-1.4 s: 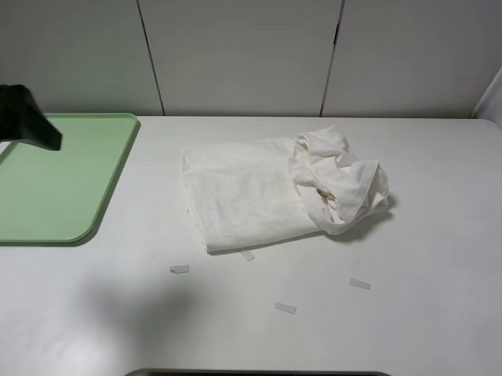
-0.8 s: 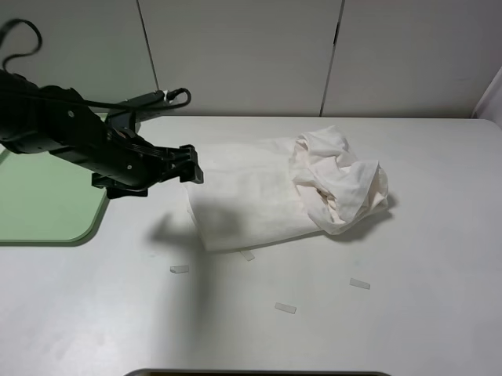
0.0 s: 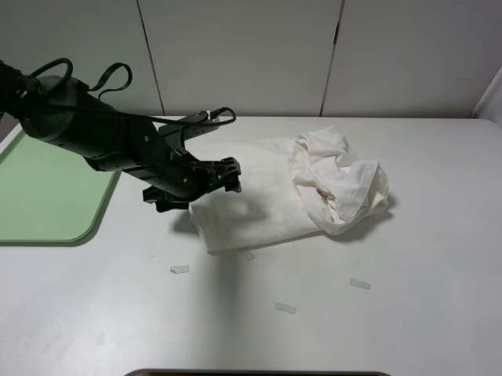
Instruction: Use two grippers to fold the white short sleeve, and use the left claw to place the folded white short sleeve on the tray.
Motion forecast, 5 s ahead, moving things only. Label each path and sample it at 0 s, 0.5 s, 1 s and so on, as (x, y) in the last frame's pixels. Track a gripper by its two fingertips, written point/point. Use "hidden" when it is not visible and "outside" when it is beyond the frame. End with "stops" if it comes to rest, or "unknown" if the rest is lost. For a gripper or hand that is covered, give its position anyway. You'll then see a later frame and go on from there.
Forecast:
white short-sleeve shirt: (282, 189) (282, 189) (282, 189) (282, 189) (282, 189) (283, 188) (251, 199) (219, 209) (171, 225) (182, 244) (211, 241)
black left gripper: (159, 211)/(238, 192) (157, 214)/(236, 194) (155, 216)/(234, 196) (158, 212)/(234, 192) (177, 207)/(230, 194) (205, 205)/(217, 203) (174, 193)/(184, 193) (142, 180)/(150, 183) (109, 184)/(116, 188) (144, 209)/(152, 213) (197, 201)/(205, 205)

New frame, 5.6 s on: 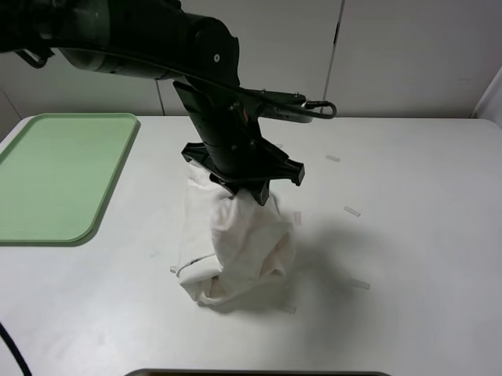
black left gripper: (254, 201)/(263, 205) (222, 175)/(287, 194) (196, 145)/(264, 175) (198, 166)/(260, 199) (200, 186)/(257, 222) (213, 208)/(265, 245) (222, 193)/(275, 229) (201, 176)/(257, 211) (164, 189)/(223, 219) (171, 222)/(221, 243) (188, 229)/(220, 242)

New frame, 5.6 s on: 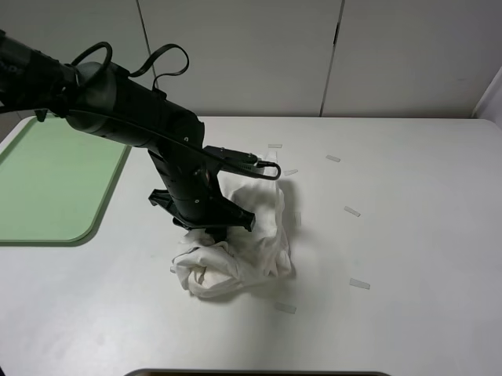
white short-sleeve shirt: (235, 231) (192, 209) (147, 190) (102, 177) (65, 166) (49, 161) (45, 166) stops
black left gripper: (210, 238)/(220, 242) (169, 211)/(177, 215) (125, 189)/(132, 193) (76, 177)/(84, 181) (36, 167)/(43, 171) (18, 163)/(25, 167) (5, 155)/(39, 170) (0, 141)/(42, 161) outside outside outside

